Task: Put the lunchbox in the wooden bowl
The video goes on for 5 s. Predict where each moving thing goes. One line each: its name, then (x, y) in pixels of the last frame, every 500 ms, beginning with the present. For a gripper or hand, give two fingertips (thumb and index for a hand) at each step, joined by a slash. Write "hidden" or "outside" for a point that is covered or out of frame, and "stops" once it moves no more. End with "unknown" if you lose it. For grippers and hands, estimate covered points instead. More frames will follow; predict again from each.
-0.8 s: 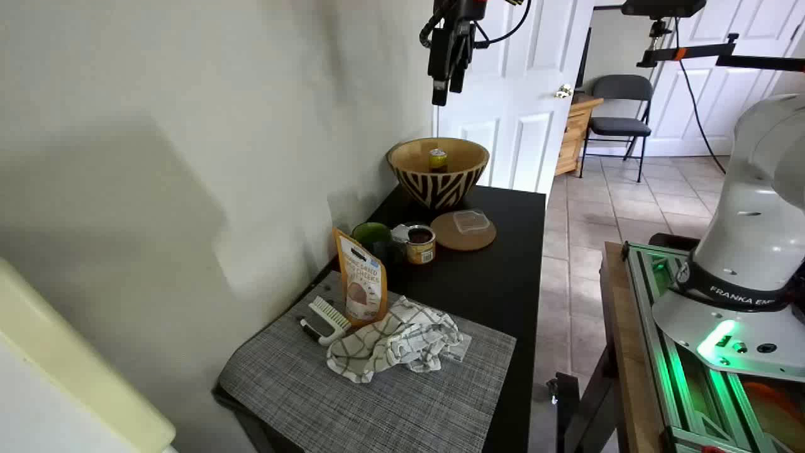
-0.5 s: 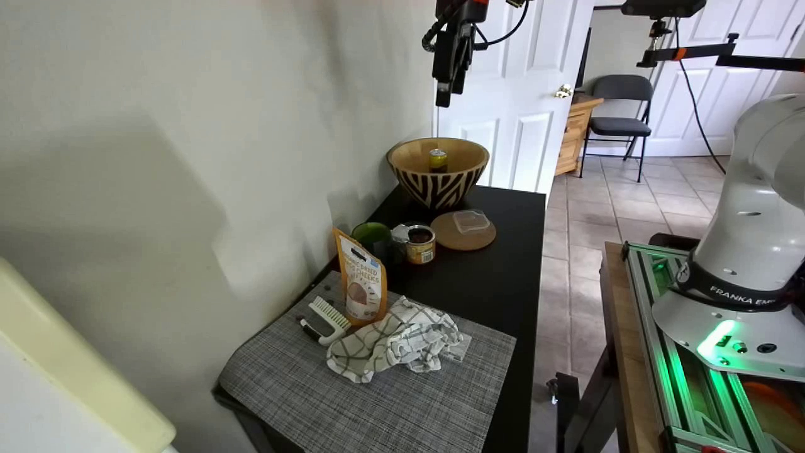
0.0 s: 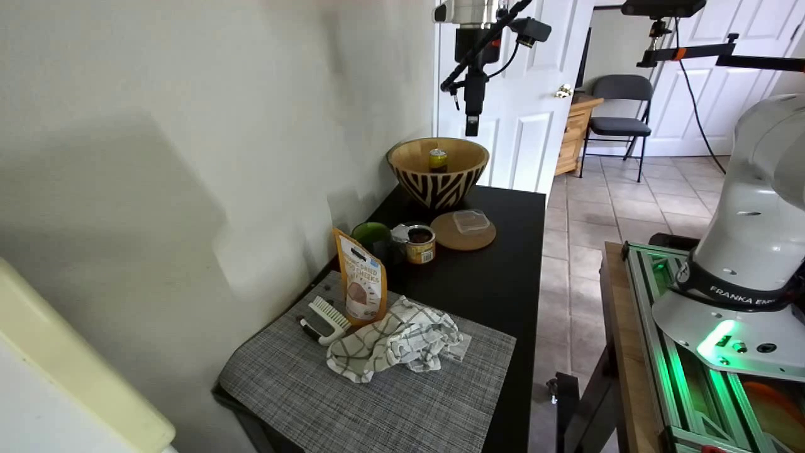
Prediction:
small clear plastic lunchbox: (470, 221) (470, 221) (470, 221) (470, 221) (470, 221) (470, 221) (471, 221) (468, 215) (459, 179) (452, 143) (452, 133)
human hand: outside outside outside outside outside outside outside outside (774, 5)/(762, 11) (744, 17)/(725, 26) (720, 40)/(703, 51)
gripper: (471, 123)/(472, 136) (483, 152)/(488, 165) (483, 162)/(492, 182) (496, 191)/(498, 217) (498, 202)/(494, 228) (484, 210)/(481, 234) (477, 221)/(476, 234) (469, 227)/(469, 229) (460, 195)/(460, 198) (452, 149)/(451, 150) (448, 131)/(448, 131)

